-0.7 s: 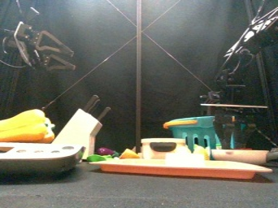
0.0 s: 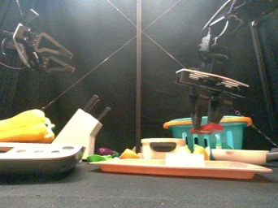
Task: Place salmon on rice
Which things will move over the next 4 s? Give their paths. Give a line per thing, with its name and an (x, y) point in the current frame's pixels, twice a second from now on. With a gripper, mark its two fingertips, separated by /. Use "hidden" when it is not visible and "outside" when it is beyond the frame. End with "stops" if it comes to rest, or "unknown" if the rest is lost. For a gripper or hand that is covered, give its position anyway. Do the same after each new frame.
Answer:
red toy salmon slice: (207, 129) (200, 134) (193, 140) (188, 145) (187, 146) (186, 148) (186, 150) stops
right gripper: (197, 131)/(212, 128) (189, 136)/(205, 134) (181, 142)/(199, 139) (175, 146)/(195, 144) (174, 147)/(195, 145) (173, 149)/(196, 147) (171, 147)/(195, 146) (171, 139)/(188, 140) (180, 145)/(185, 146)

